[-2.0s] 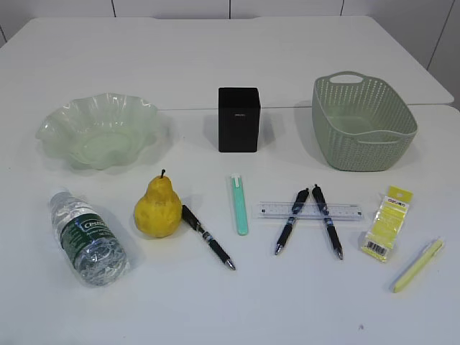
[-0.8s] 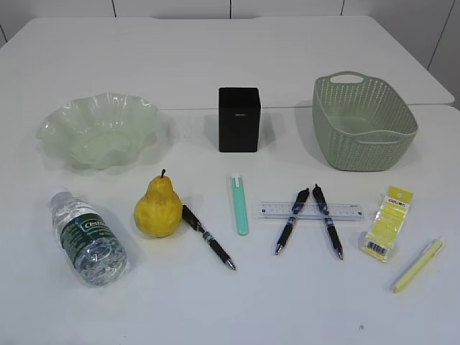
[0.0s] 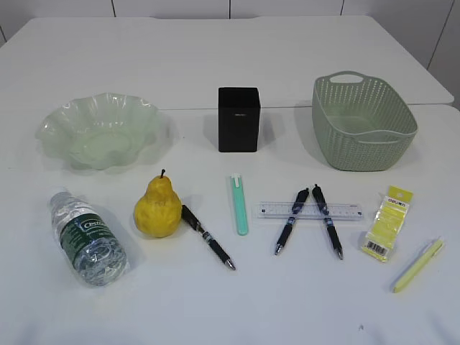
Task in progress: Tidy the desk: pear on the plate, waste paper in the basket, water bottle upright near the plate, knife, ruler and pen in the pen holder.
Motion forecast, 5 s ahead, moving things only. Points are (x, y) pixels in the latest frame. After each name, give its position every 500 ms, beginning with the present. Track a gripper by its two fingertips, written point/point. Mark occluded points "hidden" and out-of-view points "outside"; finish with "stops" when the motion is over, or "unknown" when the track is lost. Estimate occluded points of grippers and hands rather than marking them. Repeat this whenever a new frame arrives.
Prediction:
yellow pear: (157, 208) (157, 208) (157, 208) (157, 208) (157, 208) (157, 208) (157, 208) (157, 208) (157, 208) (155, 210) (142, 200)
robot's left gripper: outside outside outside outside (57, 84)/(96, 95) (125, 138)/(157, 149) (140, 161)/(171, 172) (148, 176)/(177, 186) (149, 190)/(178, 201) (155, 194)/(172, 200) (148, 186)/(164, 192)

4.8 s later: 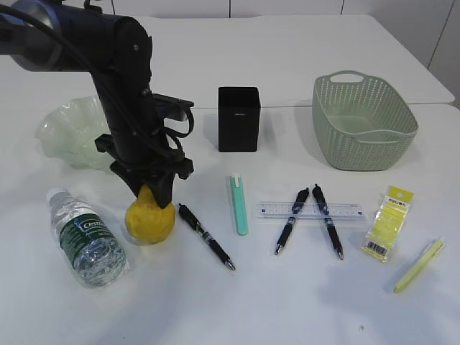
yellow pear: (150, 215) (130, 179) (111, 143) (96, 116) (101, 128) stops
robot's left gripper: (150, 198)/(167, 204) (135, 142)/(152, 149) (82, 82)/(101, 84) (88, 100)/(105, 100) (92, 116)/(109, 116) (83, 122)/(115, 122) (54, 84)/(92, 85) (19, 63)/(62, 65) outside/(19, 148) outside outside
robot's right gripper: outside outside outside outside outside outside outside outside (459, 238)/outside (450, 225)/outside (408, 223)/(431, 204)

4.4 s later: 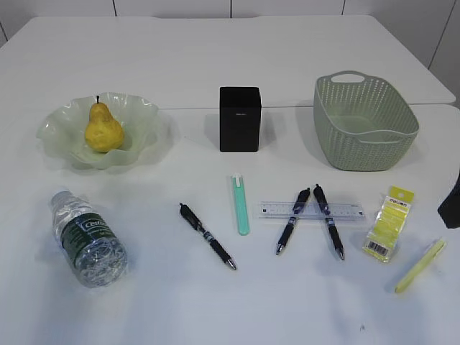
yellow paper wrapper: (388, 223) (388, 223) (388, 223) (388, 223) (388, 225) (386, 230) (391, 224) (398, 212) (397, 139) (375, 95) (371, 109)
robot's right gripper: (450, 226)/outside (412, 221)/(435, 201) (390, 232)/(407, 211) (376, 246)/(390, 226) (371, 250)/(385, 231) (371, 257)/(383, 239) (375, 250)/(379, 245) (385, 245)/(385, 245) (385, 155)/(385, 155) (359, 87)/(359, 87) (358, 105)/(360, 105)

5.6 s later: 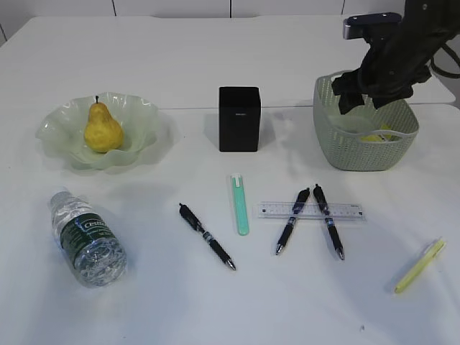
clear water bottle with green label: (87, 238) (87, 238) (87, 238) (87, 238) (87, 238) (87, 238) (87, 238) (87, 238) (80, 243) (80, 243) (76, 243)
robot's left gripper: outside outside outside outside (8, 223)/(56, 200) (49, 236)/(93, 207) (57, 233)/(98, 206) (57, 242)/(97, 215) (45, 240)/(85, 213) (52, 239)/(84, 217) (51, 233)/(77, 218)
robot's right gripper: (343, 110)/(373, 105) (366, 116)/(398, 111) (398, 131)/(434, 126) (430, 196)/outside (432, 181)/outside (432, 180)/outside (430, 178)/outside (430, 176)/outside (428, 172)/outside stops

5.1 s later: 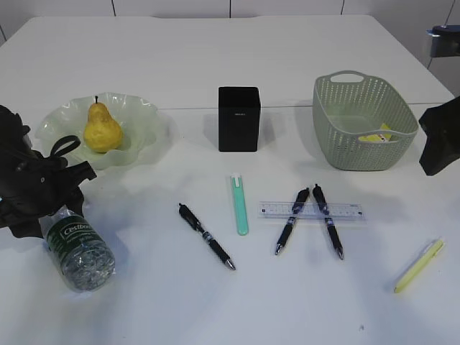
clear water bottle with green label: (75, 244) (50, 224) (24, 205) (9, 188) (34, 180) (58, 171) (68, 133) (97, 129) (123, 144) (137, 165) (143, 158)
robot's left gripper: (50, 233)/(76, 217) (35, 229)/(64, 221) outside/(28, 172) outside/(23, 186) (45, 148)/(68, 162) (66, 150)/(91, 165) (67, 93)/(95, 101) (90, 108)/(117, 115) (134, 136)/(156, 147) (143, 144)/(163, 154) (147, 143)/(166, 152)
robot's right gripper: (429, 172)/outside (429, 172)/outside (430, 173)/outside (430, 174)/outside (431, 174)/outside (433, 178)/outside (436, 182)/outside (437, 183)/outside (437, 183)/outside (436, 182)/outside (436, 179)/outside

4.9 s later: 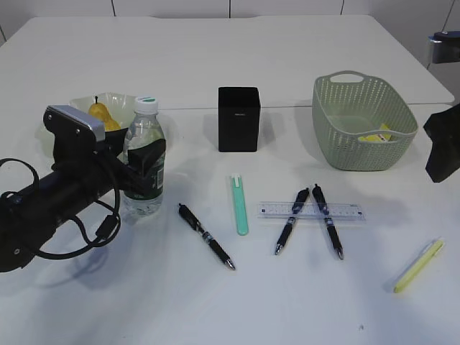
clear water bottle with green label: (144, 158) (138, 156) (135, 156) stops
robot's left gripper: (149, 143)/(168, 153) (137, 141)/(159, 150) (133, 139)/(159, 150) (131, 130)/(159, 144) (118, 83)/(150, 98) (58, 53)/(94, 62) outside/(15, 91) outside outside outside outside
robot's right gripper: (436, 179)/outside (439, 178)/outside (439, 177)/outside (440, 178)/outside (441, 179)/outside (442, 181)/outside (443, 182)/outside (450, 182)/outside (449, 182)/outside (436, 182)/outside (430, 176)/outside

